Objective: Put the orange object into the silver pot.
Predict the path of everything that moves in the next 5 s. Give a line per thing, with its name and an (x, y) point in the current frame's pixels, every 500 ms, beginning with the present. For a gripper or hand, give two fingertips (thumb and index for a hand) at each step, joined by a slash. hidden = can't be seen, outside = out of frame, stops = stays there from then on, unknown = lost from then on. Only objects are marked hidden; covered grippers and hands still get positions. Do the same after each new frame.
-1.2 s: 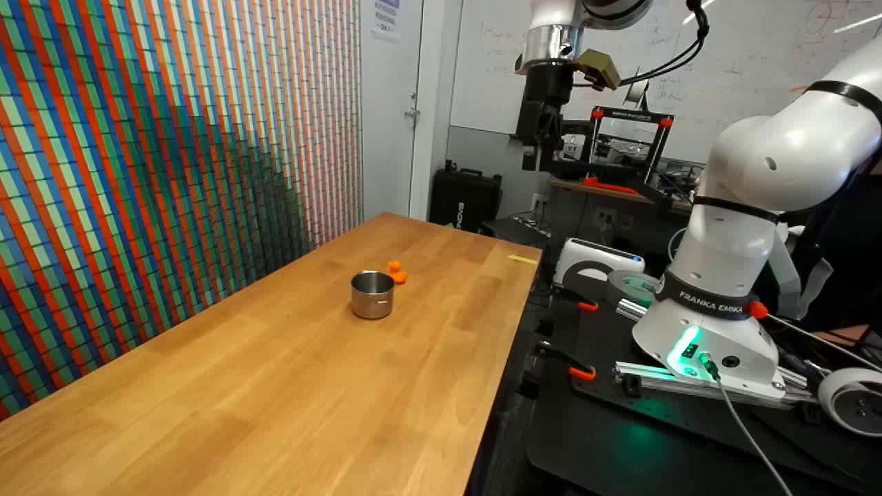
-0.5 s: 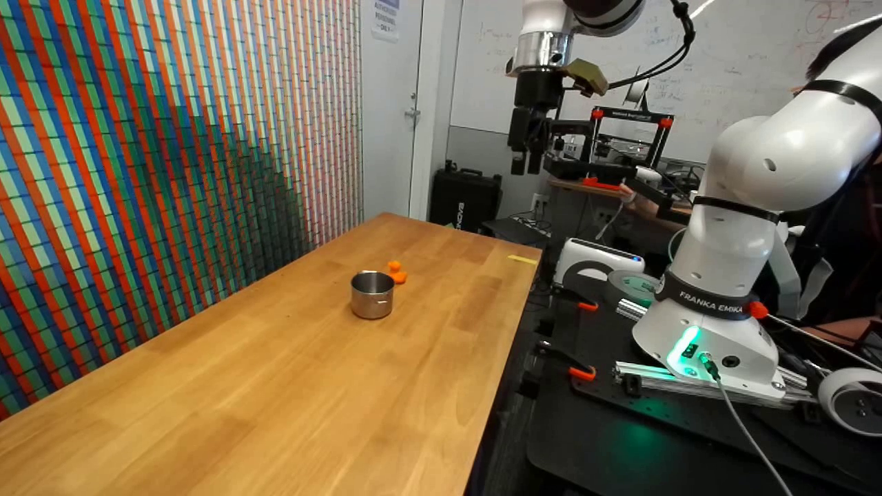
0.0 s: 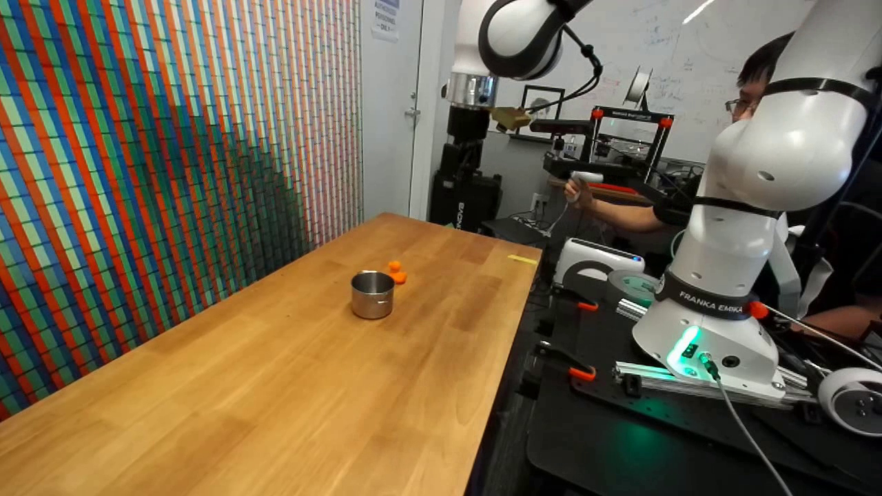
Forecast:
orange rubber duck: (395, 273) (395, 273) (395, 273) (395, 273) (393, 267) (389, 255) (376, 229) (375, 236) (379, 257) (378, 271) (378, 285)
operator's hand: (576, 176)/(565, 189) (562, 192)/(551, 204) (552, 209)/(539, 222) (548, 211)/(535, 225) (560, 197)/(548, 212) (588, 172)/(574, 185) (592, 173)/(578, 186) (584, 186)/(570, 199) (577, 194)/(564, 207) (572, 201)/(559, 214) (566, 208)/(555, 221)
gripper: (466, 190)/(451, 199) (426, 213)/(409, 225) (416, 234)/(398, 247) (413, 255)/(395, 270) (398, 270)/(389, 278) (391, 261)/(386, 265) (376, 220)/(369, 221) (375, 232)/(367, 233) (379, 256)/(372, 258) (373, 275)/(366, 277) (381, 287)/(375, 290)

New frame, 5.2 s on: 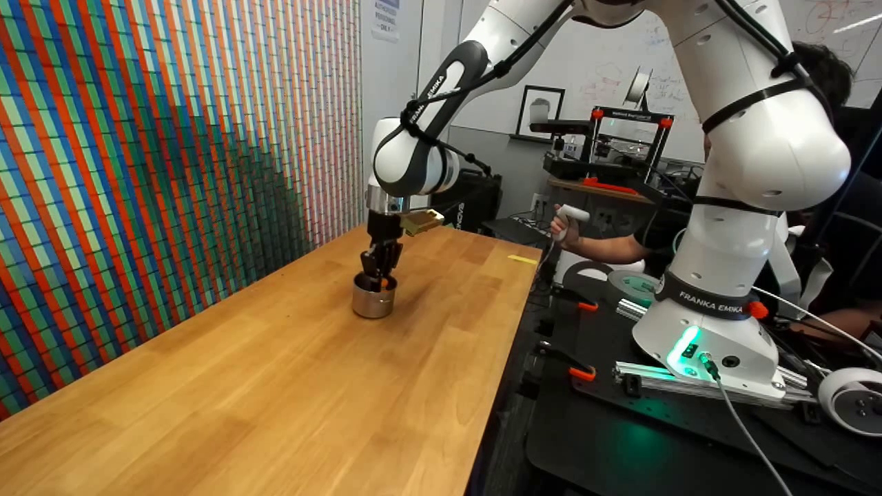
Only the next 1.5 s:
operator's hand: (564, 211)/(553, 223) (578, 165)/(565, 176) (608, 128)/(594, 141) (623, 127)/(611, 141)
gripper: (382, 288)/(377, 292) (379, 271)/(362, 280) (368, 197)/(345, 201) (399, 148)/(379, 148)

